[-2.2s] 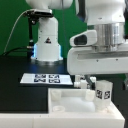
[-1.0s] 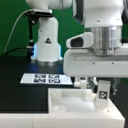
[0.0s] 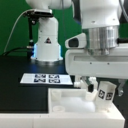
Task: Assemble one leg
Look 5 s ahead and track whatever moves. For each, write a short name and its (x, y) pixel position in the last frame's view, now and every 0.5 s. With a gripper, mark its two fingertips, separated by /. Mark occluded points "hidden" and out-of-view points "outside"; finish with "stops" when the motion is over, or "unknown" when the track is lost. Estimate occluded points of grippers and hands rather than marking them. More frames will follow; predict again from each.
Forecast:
white table leg with marker tags: (105, 97) (105, 97) (104, 97) (104, 98) (102, 98) (103, 98) stops
gripper: (93, 92)/(116, 94) (94, 93)/(119, 91) (96, 93)/(114, 90) (99, 92)/(110, 92) (98, 91)/(106, 94) (96, 90)/(112, 95) (93, 91)/(119, 91) (93, 95)/(116, 92) (99, 94)/(110, 94) (99, 93)/(108, 95) (99, 92)/(109, 96)

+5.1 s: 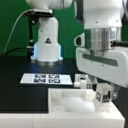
gripper: (97, 91)/(111, 97) (92, 92)/(117, 94) (93, 94)/(117, 92) (99, 93)/(110, 93) (97, 92)/(107, 94) (96, 91)/(105, 96) (92, 91)/(115, 96) (91, 93)/(116, 94) (94, 95)/(111, 94) (98, 94)/(109, 95) (99, 93)/(107, 97)

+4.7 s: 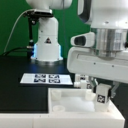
gripper: (98, 93)/(109, 96) (101, 93)/(106, 97) (99, 92)/(112, 98) (95, 93)/(119, 98) (93, 95)/(118, 96) (100, 96)/(111, 96) (100, 95)/(110, 97) (101, 95)/(107, 98) (104, 95)/(107, 98) (97, 94)/(118, 99) (93, 95)/(119, 97)

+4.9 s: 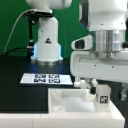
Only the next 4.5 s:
white table leg with marker tags: (103, 100) (103, 100) (104, 100) (94, 99) (90, 99) (91, 99) (91, 99) (93, 99) stops
white square tabletop with corner sockets: (79, 103) (79, 103) (78, 101) (72, 100) (70, 101) (70, 101) (70, 101) (71, 102) stops
gripper: (95, 94)/(119, 98) (97, 96)/(121, 96) (99, 96)/(111, 97) (89, 95)/(99, 98) (85, 94)/(94, 98) (80, 93)/(100, 100) (85, 92)/(101, 100) (91, 94)/(99, 99) (91, 94)/(99, 99) (89, 92)/(102, 100)

